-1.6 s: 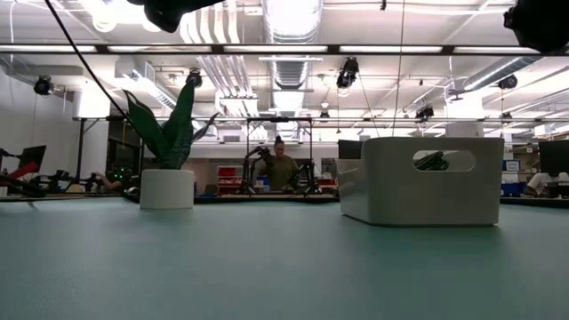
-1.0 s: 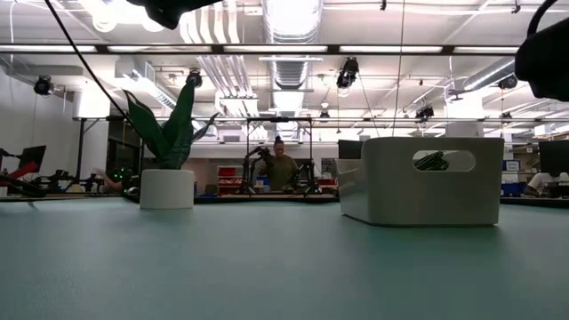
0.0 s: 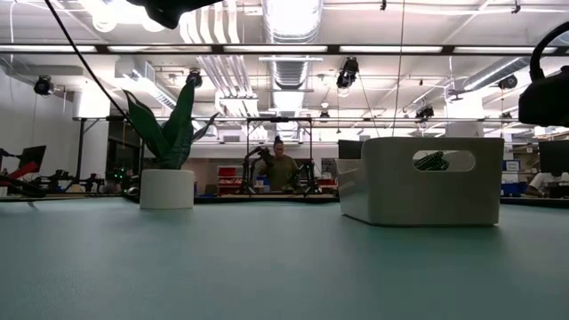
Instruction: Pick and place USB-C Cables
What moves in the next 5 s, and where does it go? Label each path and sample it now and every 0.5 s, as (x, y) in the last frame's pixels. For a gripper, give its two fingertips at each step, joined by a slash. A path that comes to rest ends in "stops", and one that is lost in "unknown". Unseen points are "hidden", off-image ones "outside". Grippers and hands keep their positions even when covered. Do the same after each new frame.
coiled dark braided USB-C cable: hidden hidden hidden hidden (566, 117) (524, 87) (481, 57) (446, 66) (422, 100) (426, 126) (430, 150)
robot's right gripper: outside outside outside outside outside (499, 87)/(511, 94) (391, 86)/(400, 92) (372, 113)/(379, 117) (365, 132)/(371, 134) (373, 152)/(378, 153) (383, 166)/(388, 166)

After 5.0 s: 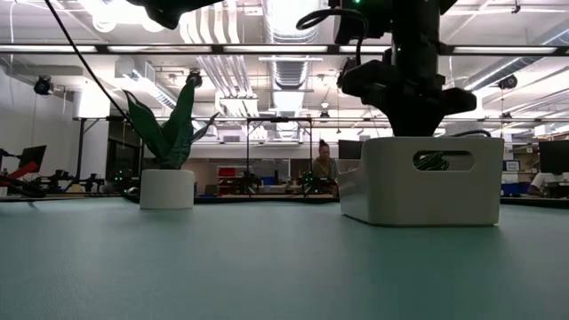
coiled dark braided USB-C cable: (430, 150) (430, 159) (431, 168) (432, 180) hidden hidden hidden hidden hidden hidden hidden
robot's right gripper: (383, 166)/(388, 166) (375, 172)/(380, 173) (376, 183)/(381, 184) (382, 190)/(386, 190) (378, 189)/(382, 189) (377, 189)/(382, 189) (377, 189)/(382, 189) (374, 189)/(384, 189) (372, 173)/(387, 174) (350, 91)/(355, 94) (348, 34)/(347, 37)

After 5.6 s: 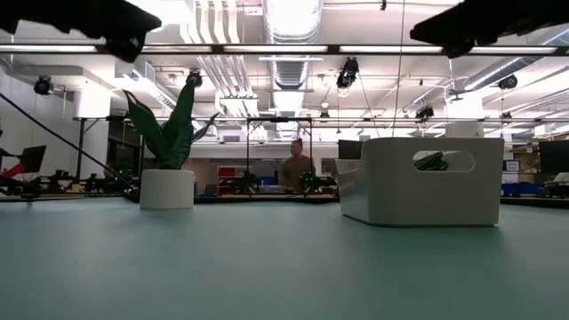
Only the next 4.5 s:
robot's left gripper: (156, 13)/(156, 13) (130, 41)/(130, 41) (121, 53)/(121, 53) (122, 57)/(122, 57) stops
robot's right gripper: (389, 44)/(387, 47) (411, 62)/(409, 63) (426, 54)/(424, 54) (433, 55)/(431, 55) stops

